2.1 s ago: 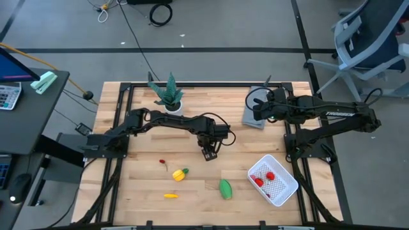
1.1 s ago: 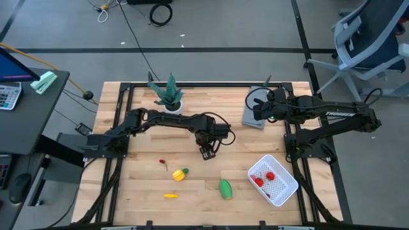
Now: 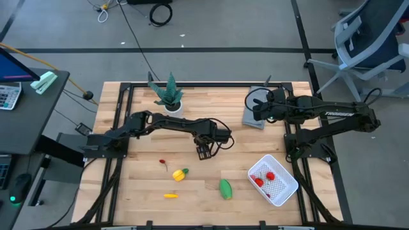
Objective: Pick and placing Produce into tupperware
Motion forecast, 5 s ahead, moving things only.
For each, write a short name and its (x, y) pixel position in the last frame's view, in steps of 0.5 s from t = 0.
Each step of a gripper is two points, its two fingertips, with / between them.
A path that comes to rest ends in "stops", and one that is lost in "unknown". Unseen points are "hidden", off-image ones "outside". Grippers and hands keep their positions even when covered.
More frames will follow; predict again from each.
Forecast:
robot's left gripper: (199, 139)/(200, 147) (199, 140)/(201, 148) (200, 140)/(202, 149) (200, 140)/(202, 149) (193, 142)/(195, 150) (197, 142)/(199, 151) (199, 142)/(201, 151) (200, 144)/(201, 149) (209, 150)/(209, 151) (254, 151)/(254, 153) (251, 153)/(251, 155)

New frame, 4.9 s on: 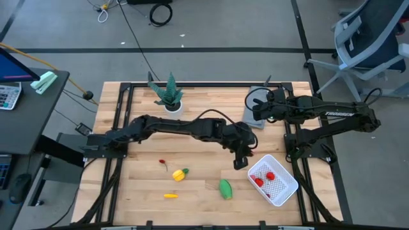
small pink-red fruit: (251, 154) (251, 154) (252, 155) (261, 169) (259, 176) hidden hidden hidden (252, 175) stops
robot's left gripper: (251, 153)/(251, 154) (251, 153)/(251, 155) (252, 154)/(253, 156) (260, 168)/(260, 170) (258, 175)/(258, 177) (255, 173)/(255, 177) (255, 169)/(255, 177) (220, 161)/(221, 169) (196, 154)/(198, 162) (187, 139)/(189, 145) (166, 120)/(167, 125)
robot's right gripper: (263, 103)/(267, 102) (262, 103)/(267, 102) (262, 103)/(267, 102) (262, 103)/(267, 102) (262, 103)/(266, 102) (262, 103)/(266, 102) (262, 103)/(266, 102) (262, 103)/(266, 102) (260, 110)/(264, 109) (252, 133)/(255, 131) (247, 158)/(251, 157)

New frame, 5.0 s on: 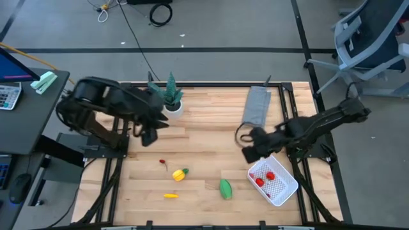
robot's left gripper: (166, 120)/(167, 125) (161, 114)/(161, 120) stops
robot's right gripper: (247, 158)/(251, 157) (234, 185)/(240, 182) (227, 176)/(232, 174) (222, 177)/(228, 174) (212, 183)/(218, 179) (222, 185)/(229, 179) (223, 185)/(231, 178) (223, 190)/(232, 184) (224, 191)/(232, 185) (224, 193)/(233, 186) (223, 194)/(233, 189)

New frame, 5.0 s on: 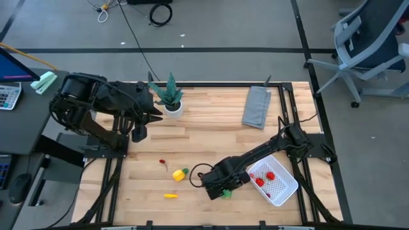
green toy papaya: (226, 188) hidden hidden (228, 181) (228, 181) (228, 181) (230, 182) (233, 182) (235, 182) (238, 181) (239, 181)
robot's right gripper: (223, 194)/(233, 189) (224, 194)/(235, 191) (222, 192)/(233, 189) (221, 189)/(228, 181) (226, 187)/(223, 175) (228, 186)/(224, 175) (231, 188)/(227, 177) (234, 190)/(228, 177) (234, 189)/(231, 175) (229, 191)/(227, 177) (230, 192)/(240, 182)

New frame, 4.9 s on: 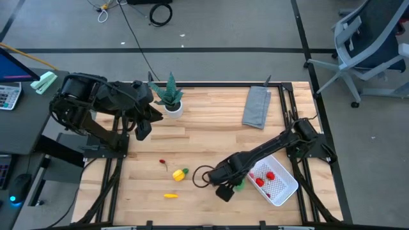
white plastic basket: (273, 180) (273, 180) (273, 180) (273, 180) (273, 180) (273, 180) (270, 178) (252, 166) (229, 153) (225, 151) (225, 151)
green toy papaya: (239, 181) (239, 181) (239, 181) (238, 181) hidden (240, 181) (240, 181) (237, 183) (234, 186) stops
small pink-red fruit: (252, 175) (252, 175) hidden hidden hidden (252, 175) (250, 173) (233, 162) (211, 150) (207, 147) (207, 147)
small pink-red fruit: (255, 179) (255, 179) (255, 179) (255, 179) hidden (255, 179) (253, 177) (237, 165) (217, 150) (213, 147) (213, 147)
red strawberry: (259, 182) (259, 182) (259, 182) (259, 182) hidden (259, 182) (258, 181) (242, 169) (223, 154) (219, 151) (219, 151)
red strawberry: (270, 176) (270, 176) (270, 176) (270, 176) (270, 176) (270, 176) (269, 174) (252, 164) (231, 151) (226, 148) (226, 148)
dark red cherry: (268, 195) (268, 195) (268, 195) (268, 195) (268, 195) (268, 195) (266, 193) (251, 181) (231, 167) hidden hidden
robot's right gripper: (229, 193)/(237, 182) (231, 186)/(242, 178) (234, 186)/(247, 180) (230, 191)/(243, 184) (251, 182)/(257, 177) (264, 168)/(264, 168) (258, 164)/(258, 164) (236, 152)/(236, 152) (208, 136)/(208, 136) (201, 158)/(201, 158) (224, 188)/(224, 187)

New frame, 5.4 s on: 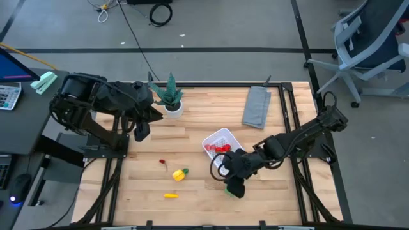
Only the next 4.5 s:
robot's left gripper: (161, 116)/(162, 118) (161, 116)/(162, 118) (161, 116)/(162, 118) (165, 117)/(166, 119) (179, 125)/(181, 128) stops
robot's right gripper: (225, 184)/(226, 179) (235, 193)/(238, 182) (246, 198)/(245, 187) (247, 193)/(240, 184) (244, 193)/(235, 184) (242, 197)/(232, 187) (236, 199)/(226, 188) (230, 202)/(220, 191) (238, 200)/(228, 190) (235, 196)/(226, 187)

